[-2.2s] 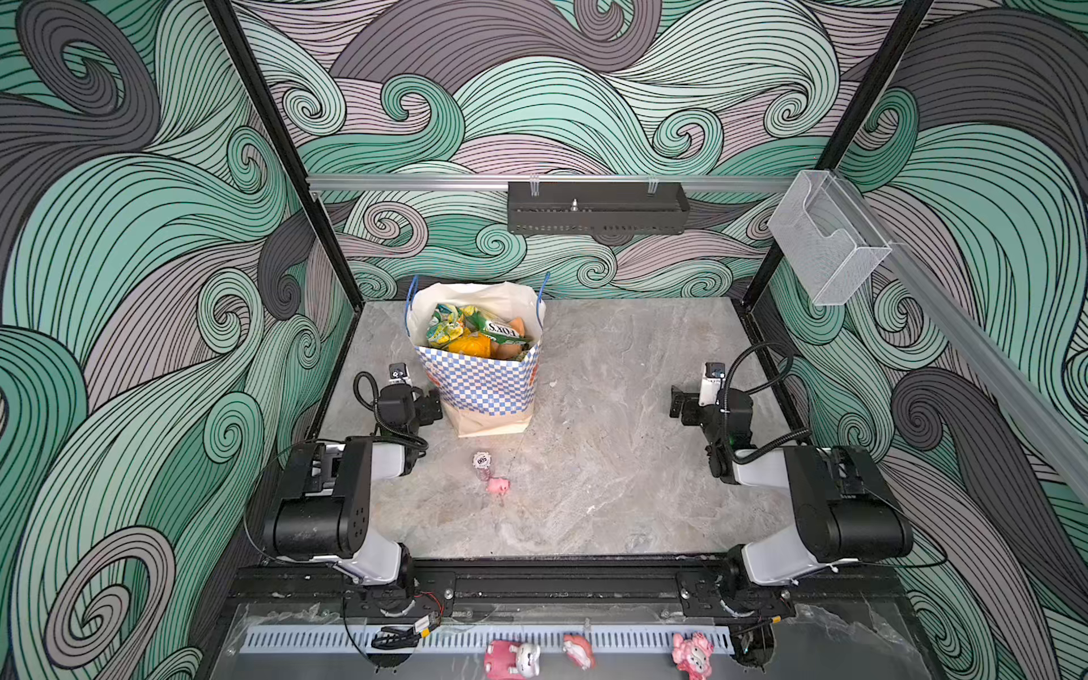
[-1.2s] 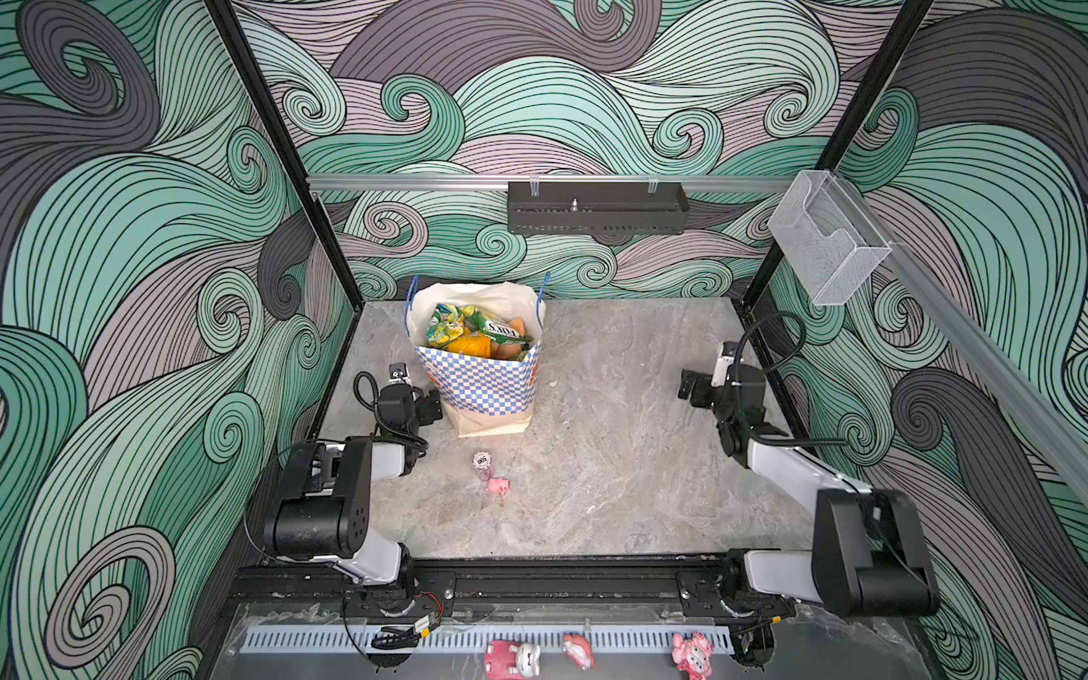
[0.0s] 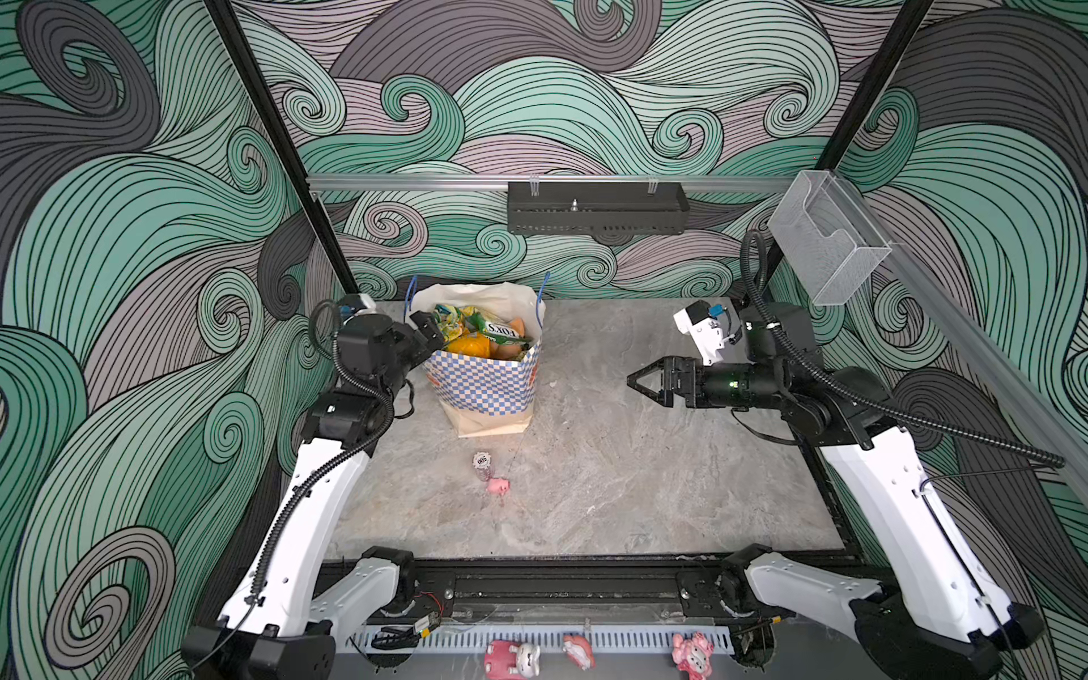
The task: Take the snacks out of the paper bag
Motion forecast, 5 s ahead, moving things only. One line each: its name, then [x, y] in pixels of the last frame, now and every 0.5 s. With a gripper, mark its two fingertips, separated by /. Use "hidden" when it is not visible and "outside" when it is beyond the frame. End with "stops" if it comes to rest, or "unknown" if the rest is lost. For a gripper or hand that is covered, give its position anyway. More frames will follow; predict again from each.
green Fox's candy packet: [495, 330] [495, 330] [496, 333] [497, 336] [500, 322] [500, 278] [510, 230] [578, 223] [652, 298] [655, 371] [646, 391]
robot's left gripper: [396, 342]/[434, 315] [474, 304]/[517, 293] [471, 319]/[502, 318] [487, 330]/[496, 330] [493, 318]/[494, 318] [485, 274]/[486, 274] [481, 222]/[483, 222] [576, 215]/[577, 214] [660, 300]/[661, 300] [653, 369]/[654, 369] [649, 383]/[654, 383]
robot's right gripper: [627, 380]/[658, 380] [608, 389]/[637, 386] [617, 388]/[647, 384] [620, 380]/[650, 376] [645, 369]/[679, 365] [648, 365]/[684, 361] [658, 357]/[696, 354] [708, 351]/[748, 353] [735, 367]/[778, 370] [726, 402]/[771, 406] [708, 425]/[753, 429]

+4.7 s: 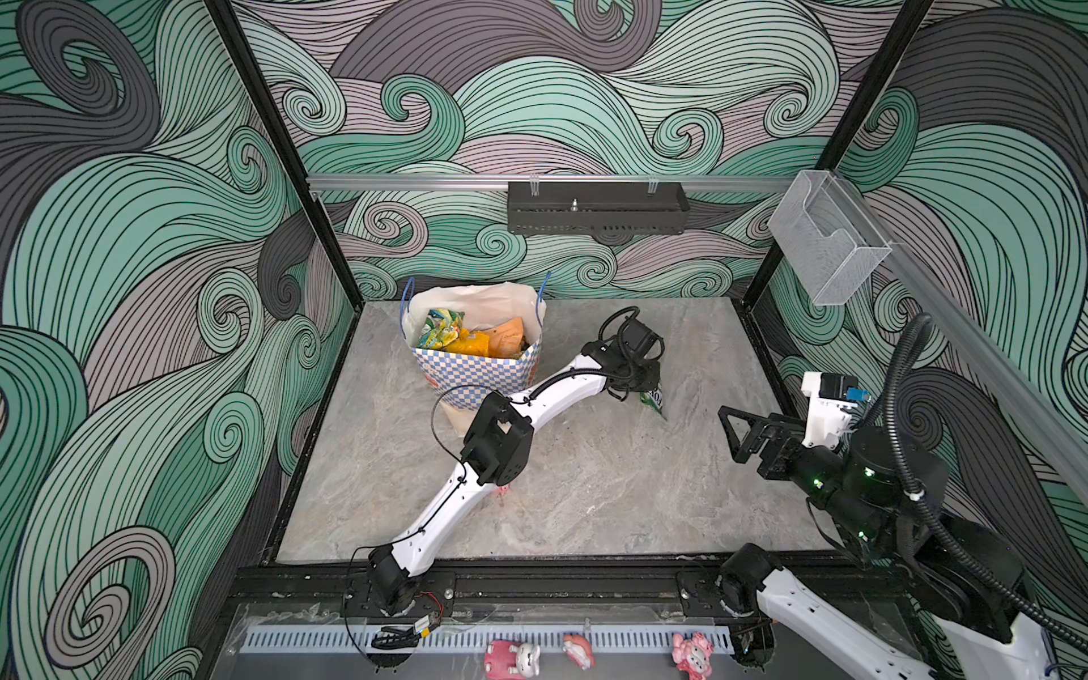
green and yellow candy packet: [440, 328] [440, 328] [440, 328] [440, 328] [440, 328] [440, 329] [440, 333] hidden hidden [441, 322] [448, 283]
robot's left gripper: [650, 382]/[651, 382] [640, 389]/[654, 389] [634, 379]/[655, 380] [629, 298]/[656, 299] [478, 241]/[506, 236] [428, 299]/[455, 299] [428, 314]/[456, 316] [430, 322]/[456, 324] [448, 328]/[450, 329] [453, 310]/[454, 310] [455, 275]/[456, 275]
robot's right gripper: [721, 410]/[767, 415] [696, 431]/[740, 436] [690, 432]/[734, 437] [689, 419]/[732, 424] [661, 404]/[700, 402] [633, 375]/[665, 371] [647, 372]/[679, 368] [643, 374]/[678, 368] [644, 367]/[680, 361] [611, 354]/[648, 345] [589, 335]/[629, 326]

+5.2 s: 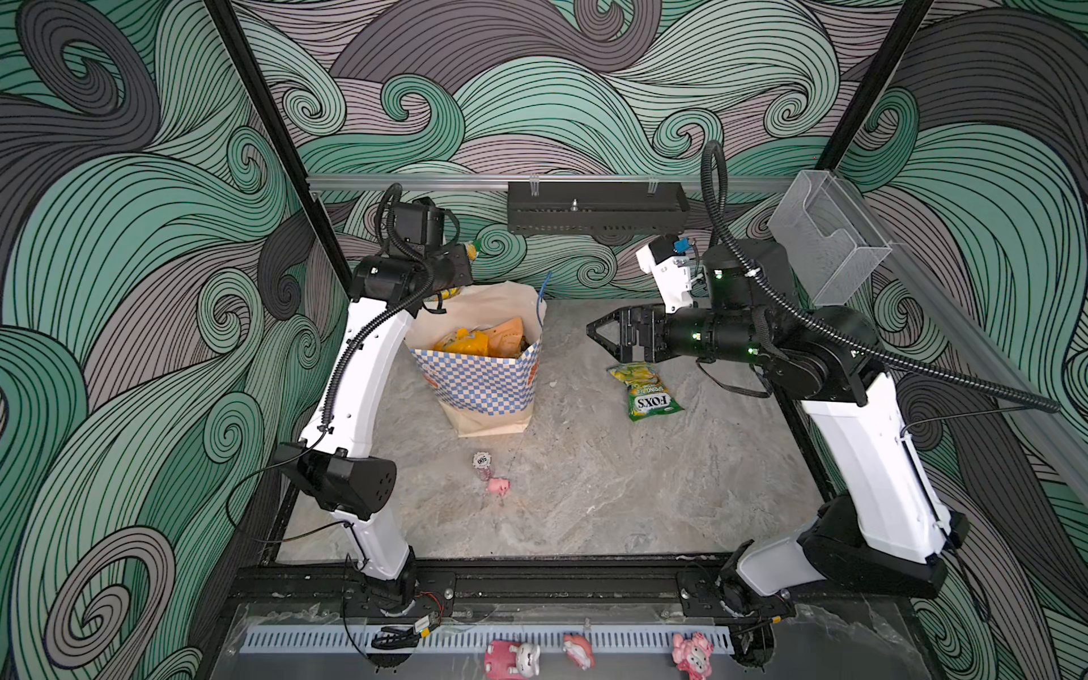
green and yellow candy packet: [451, 270] [461, 206] [551, 212] [614, 274] [607, 353] [597, 385] [592, 388] hidden [575, 385] stops
robot's left gripper: [455, 265]/[456, 265] [464, 205]/[466, 204] [550, 209]/[551, 209] [628, 276]/[629, 277] [623, 357]/[624, 358] [610, 382]/[611, 383] [608, 390]/[615, 392] [600, 387]/[621, 394] [602, 352]/[625, 360] [578, 264]/[609, 272] [489, 259]/[521, 257]
robot's right gripper: [590, 327]/[630, 319] [606, 304]/[647, 297] [652, 304]/[699, 299] [690, 338]/[742, 333] [699, 358]/[752, 354] [698, 371]/[750, 369] [696, 380]/[747, 379] [684, 395]/[734, 393] [677, 396]/[727, 393] [672, 396]/[722, 394] [666, 396]/[714, 394]

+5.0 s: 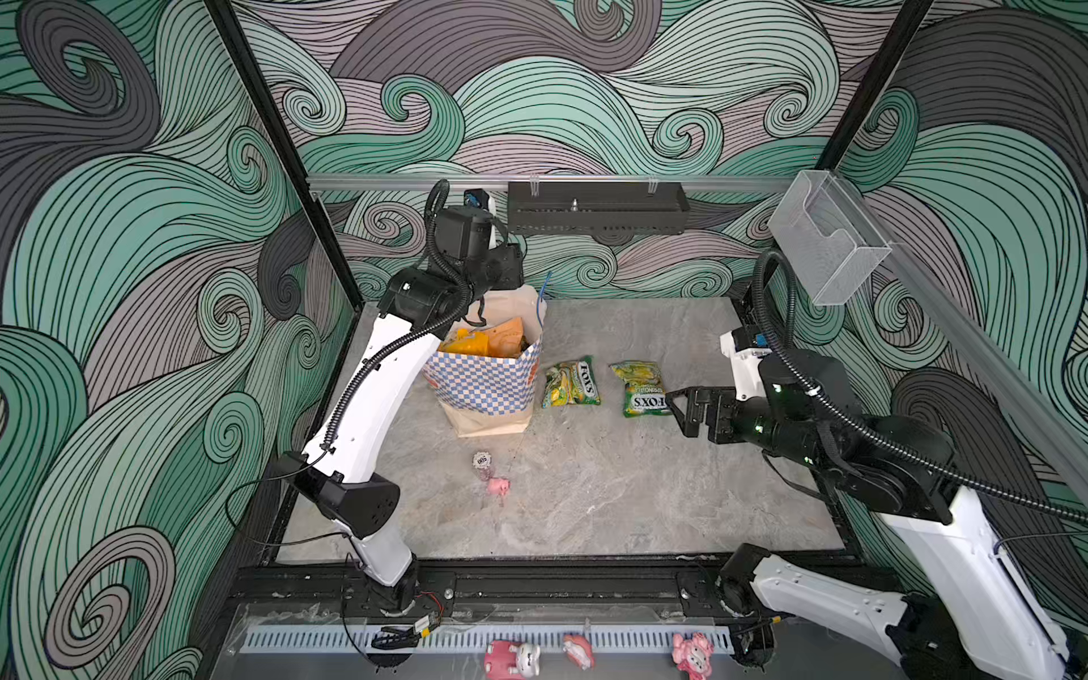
robot's left gripper: [490, 259]/[521, 257] [471, 300]/[501, 298] [472, 323]/[505, 322] [473, 341]/[505, 342] [470, 350]/[504, 352] [469, 354]/[495, 356] [476, 354]/[484, 355] [478, 352]/[484, 352] [480, 349]/[485, 349] [481, 335]/[486, 335] [482, 323]/[487, 323]
robot's right gripper: [666, 396]/[714, 394] [664, 398]/[712, 396] [659, 399]/[706, 396] [657, 395]/[704, 392] [644, 368]/[688, 364] stops

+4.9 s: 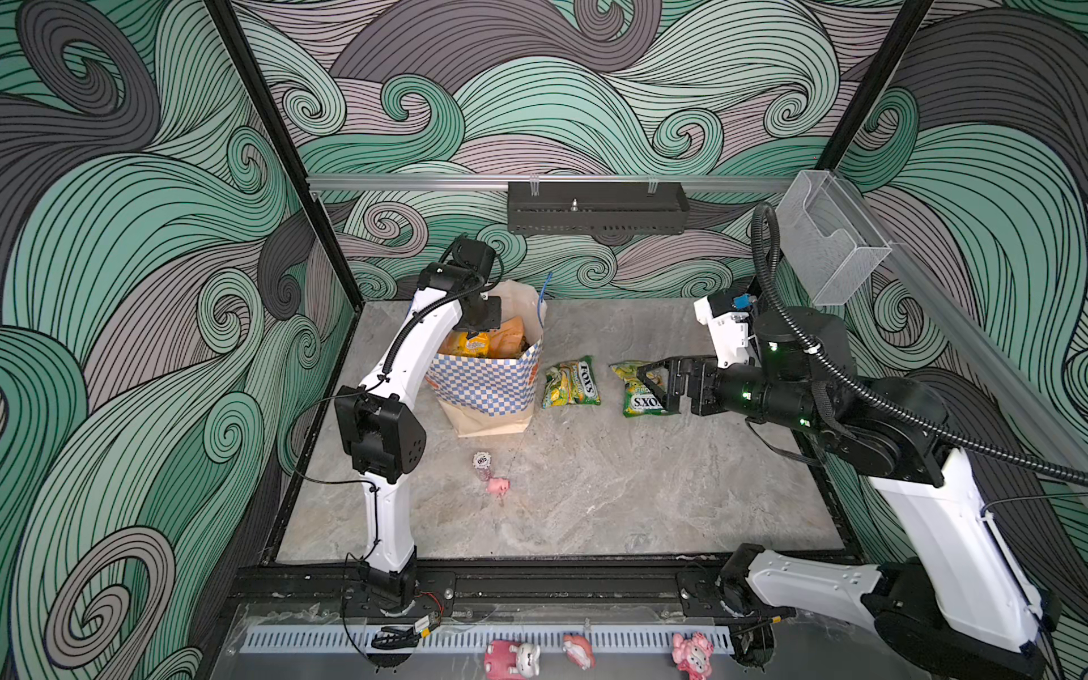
yellow snack pouch: [471, 345] [473, 335] [484, 292] [519, 250] [573, 257] [619, 306] [627, 369] [613, 400] [608, 411] [603, 420] [601, 421]
robot's left gripper: [482, 324]/[486, 324] [483, 300]/[488, 300] [490, 257]/[494, 256] [518, 223]/[522, 221] [581, 217]/[585, 216] [634, 284]/[638, 285] [657, 351]/[661, 354] [634, 386]/[637, 389] [626, 400]/[628, 403] [623, 412]/[629, 418] [616, 413]/[637, 431]
robot's right gripper: [639, 370]/[682, 365] [639, 369]/[682, 364] [638, 367]/[681, 362] [639, 365]/[681, 361] [644, 364]/[686, 361] [657, 370]/[700, 369] [697, 407]/[744, 405] [705, 426]/[752, 425] [704, 434]/[750, 432] stops

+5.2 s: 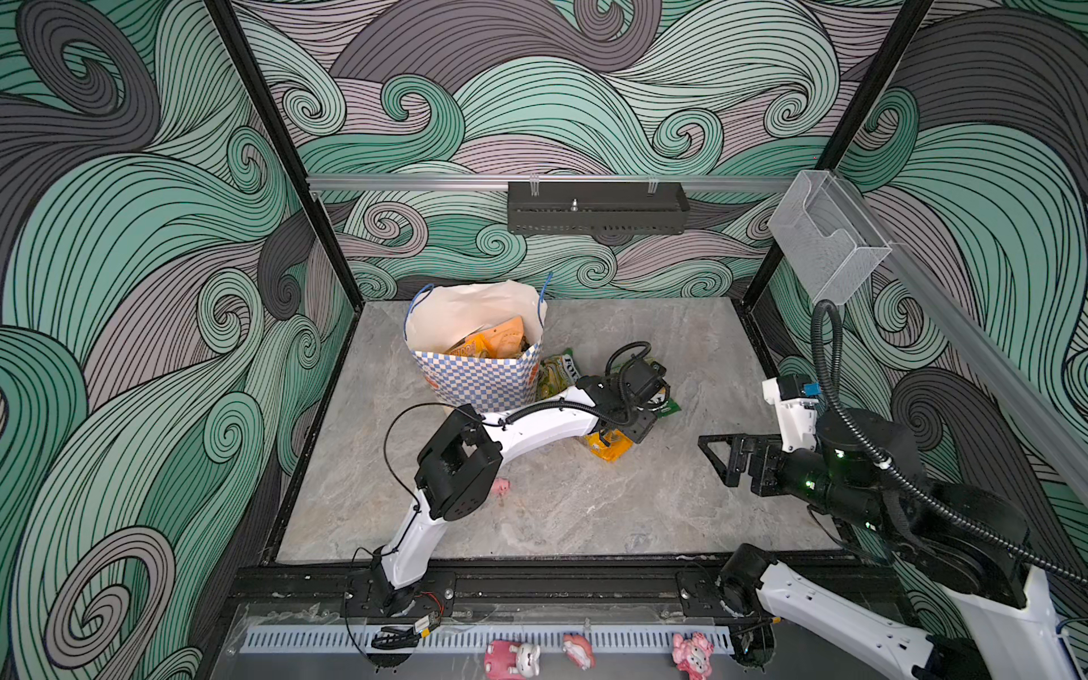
robot's left gripper: [621, 404]/[645, 423] [627, 313]/[658, 328] [525, 251]/[557, 252] [481, 285]/[509, 280] [485, 333]/[511, 331] [487, 353]/[517, 351] [488, 360]/[520, 359] [487, 368]/[513, 369] [493, 370]/[500, 370] stops
robot's right gripper: [698, 440]/[744, 439] [690, 435]/[736, 434] [685, 433]/[730, 432] [676, 427]/[720, 426] [676, 427]/[721, 426] [676, 427]/[721, 426] [676, 426]/[720, 425] [671, 423]/[716, 422] [663, 407]/[707, 406] stops

